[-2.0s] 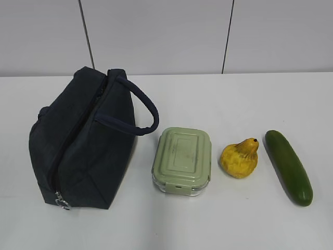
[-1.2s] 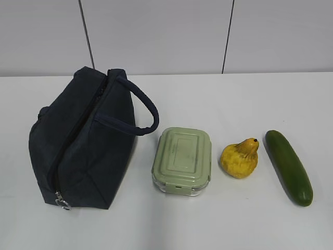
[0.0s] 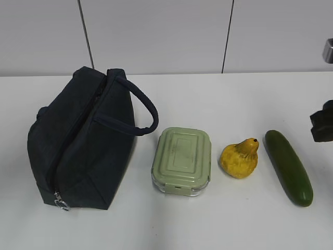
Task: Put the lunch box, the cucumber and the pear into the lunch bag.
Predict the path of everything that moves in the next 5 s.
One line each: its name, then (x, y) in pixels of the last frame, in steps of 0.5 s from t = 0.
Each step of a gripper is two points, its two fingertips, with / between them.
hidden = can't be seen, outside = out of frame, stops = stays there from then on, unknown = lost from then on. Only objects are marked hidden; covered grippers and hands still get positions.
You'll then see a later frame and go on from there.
green cucumber: (289, 168) (289, 168) (289, 168) (289, 168) (289, 168) (289, 168) (288, 169) (264, 97) (134, 53) (85, 73) (95, 98)
robot's left gripper: outside (29, 119)/(43, 121) (40, 133)/(52, 134) (48, 136)/(49, 136) (48, 136)/(49, 136) (48, 135)/(49, 135) (48, 135)/(49, 135) (48, 135)/(49, 135) (49, 133)/(50, 133) (50, 132)/(50, 132) (50, 131)/(51, 131)
robot's right gripper: (318, 137)/outside (301, 135)/(322, 131) (297, 139)/(318, 135) (288, 141)/(310, 137) (280, 150)/(306, 144) (278, 160)/(301, 156) (276, 170)/(294, 167) (251, 98)/(270, 99) (89, 38)/(111, 45) (69, 71)/(90, 76) (93, 113)/(113, 110)

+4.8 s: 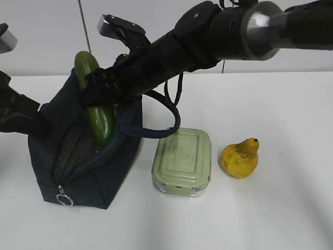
yellow pear: (239, 159) (239, 159) (239, 159) (239, 159) (239, 159) (227, 151) (165, 113) (103, 74) (90, 101) hidden hidden
robot's right gripper: (84, 101)/(102, 100) (86, 113)/(113, 109) (122, 67)/(148, 62) (215, 104)/(239, 96) (234, 155)/(257, 144) (233, 154)/(253, 145) (247, 134)/(256, 130) (119, 27)/(129, 27) (101, 98)/(109, 96) (99, 108)/(120, 100) (204, 116)/(221, 122)

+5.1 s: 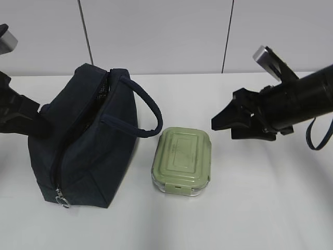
dark blue lunch bag: (86, 137) (86, 137) (86, 137) (86, 137) (86, 137) (86, 137) (91, 137) (91, 136) (91, 136) (91, 137) (139, 134)
lunch box with green lid: (182, 161) (181, 161) (181, 161) (195, 129) (181, 73) (80, 49) (103, 104) (106, 125) (105, 130) (106, 131) (157, 129)
yellow pear: hidden hidden hidden hidden hidden hidden (87, 157) (86, 158) (86, 158) (84, 157) (130, 145)
robot's left gripper: (50, 132)/(50, 132) (50, 132)/(50, 132) (50, 132)/(50, 132) (50, 132)/(50, 132) (50, 132)/(50, 132) (50, 132)/(50, 132) (51, 131)/(51, 131) (51, 130)/(51, 130) (51, 130)/(51, 130) (51, 130)/(51, 130) (85, 119)/(85, 119)
robot's right gripper: (210, 126)/(227, 134) (202, 149)/(217, 159) (190, 160)/(204, 170) (189, 158)/(199, 166) (201, 64)/(211, 72) (93, 54)/(110, 60) (127, 108)/(144, 108) (93, 111)/(120, 109) (122, 92)/(148, 86) (135, 120)/(143, 118) (188, 116)/(188, 116)

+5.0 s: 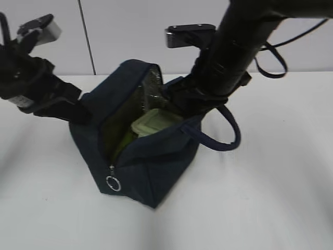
dark blue lunch bag: (139, 134) (156, 139) (166, 142) (166, 142) (166, 142) (166, 142) (166, 142) (166, 142) (167, 141) (168, 138) (168, 139)
lunch box with green lid: (157, 129) (165, 132) (170, 134) (170, 134) (170, 134) (170, 134) (170, 134) (170, 134) (170, 134) hidden hidden
robot's left gripper: (85, 119)/(85, 119) (112, 123)/(122, 125) (77, 97)/(91, 102) (59, 119)/(74, 127) (60, 123)/(75, 130) (61, 125)/(75, 132) (61, 125)/(74, 132) (61, 125)/(75, 132) (61, 126)/(74, 132) (63, 120)/(75, 127) (97, 136)/(105, 147)
robot's right gripper: (188, 116)/(188, 116) (188, 128)/(209, 119) (172, 90)/(199, 79) (123, 233)/(149, 198) (113, 241)/(136, 218) (119, 233)/(141, 217) (115, 220)/(131, 209) (123, 221)/(123, 221) (133, 180)/(134, 180) (132, 124)/(132, 124) (134, 124)/(135, 123)

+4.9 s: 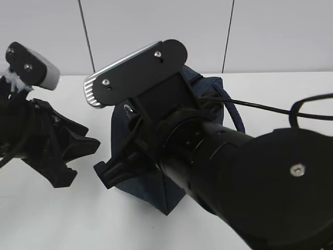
robot's left gripper: (88, 136)/(97, 146) (120, 151)/(126, 164) (125, 158)/(126, 160) (126, 159)/(126, 159) (126, 158)/(126, 158) (126, 158)/(126, 158) (126, 159)/(126, 159) (119, 155)/(123, 161) (83, 145)/(95, 158) outside outside
robot's right gripper: (134, 123)/(134, 123) (136, 125)/(136, 125) (135, 126)/(135, 126) (140, 121)/(140, 121) (153, 93)/(154, 93) (190, 73)/(190, 73) (210, 66)/(211, 66) (213, 71)/(222, 74) (212, 46)/(232, 47) (324, 140)/outside outside

